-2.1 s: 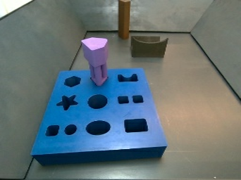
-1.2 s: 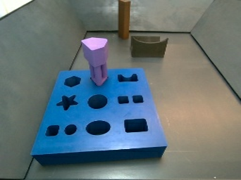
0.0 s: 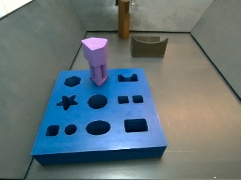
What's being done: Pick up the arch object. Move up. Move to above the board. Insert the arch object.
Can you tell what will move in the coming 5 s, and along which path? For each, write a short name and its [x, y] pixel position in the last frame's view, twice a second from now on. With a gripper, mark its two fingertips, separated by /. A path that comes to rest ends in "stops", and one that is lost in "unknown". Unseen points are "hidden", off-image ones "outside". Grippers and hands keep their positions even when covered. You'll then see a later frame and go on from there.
brown arch block: [124, 19] [124, 19] [125, 19] [125, 18] [125, 17] [123, 8] [119, 3] [117, 3] [116, 4] stops
gripper: [131, 12]/[119, 6] [132, 16]/[120, 10] [131, 13]/[126, 10] [129, 13]/[124, 10] [130, 11]/[125, 9] outside outside outside outside outside outside

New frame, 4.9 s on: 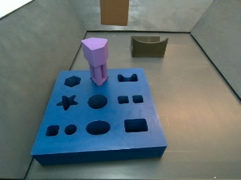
brown arch block: [114, 5] [117, 6] [132, 11] [144, 25] [136, 33] [132, 41] [130, 47] [129, 48] [130, 48] [129, 52] [127, 57]
blue board with shaped holes: [100, 113] [100, 113] [100, 113] [100, 113] [100, 113] [100, 113] [100, 113] [100, 113] [100, 113] [97, 113] [95, 114]
gripper: outside outside outside [161, 2]/[141, 1] [152, 15]/[134, 15] [142, 24]/[125, 24] [140, 35]/[123, 34] [134, 36]/[117, 36] [139, 35]/[123, 36] [138, 39]/[123, 39] [137, 44]/[121, 43]

